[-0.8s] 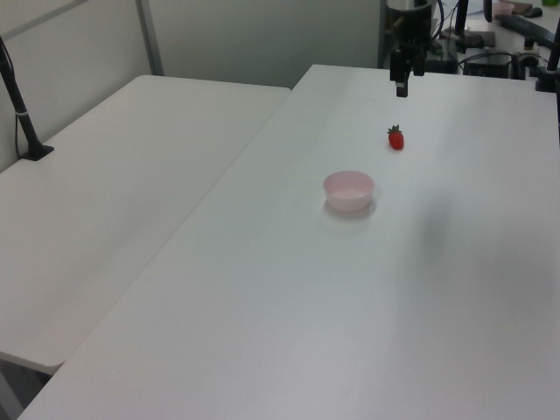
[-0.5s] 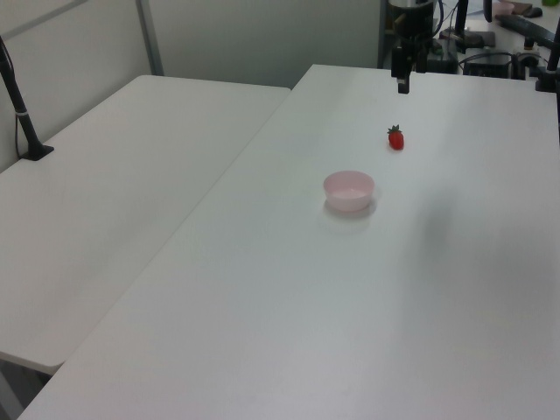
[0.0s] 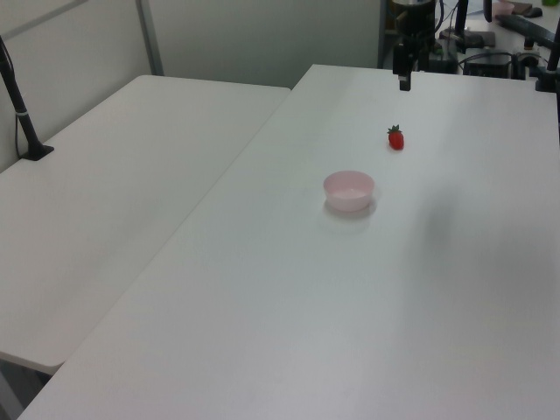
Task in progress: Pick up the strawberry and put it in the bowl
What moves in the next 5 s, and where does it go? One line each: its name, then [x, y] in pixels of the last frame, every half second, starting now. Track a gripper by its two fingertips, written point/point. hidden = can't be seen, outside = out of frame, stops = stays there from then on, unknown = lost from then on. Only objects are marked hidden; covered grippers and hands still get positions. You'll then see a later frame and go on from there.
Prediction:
red strawberry: [396, 139] [396, 139] [396, 139] [396, 139] [399, 138] [399, 138] [396, 138] [389, 134] [375, 148] stops
gripper: [423, 71]/[407, 90] [435, 63]/[415, 80] [423, 94]/[397, 106] [422, 124]/[393, 132] [420, 132]/[389, 137] [411, 141]/[383, 145] [403, 142]/[388, 145] [397, 137]/[382, 140] [374, 136]/[359, 140] [387, 128]/[367, 137] [393, 135]/[371, 148]

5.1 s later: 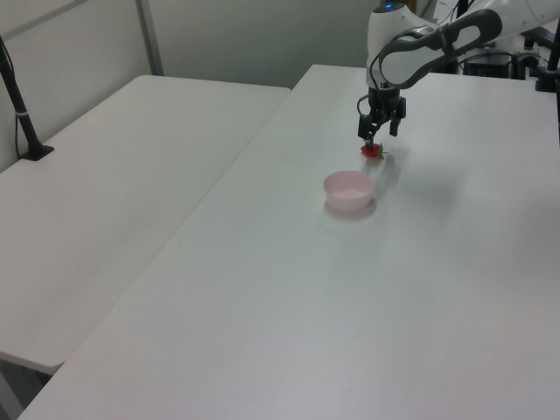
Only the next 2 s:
red strawberry: [373, 151] [373, 151] [373, 149] [366, 141] [355, 149]
gripper: [393, 137]/[371, 150] [387, 147]/[365, 156] [379, 151]/[368, 155] [369, 145]/[358, 148] [357, 149]/[346, 154]

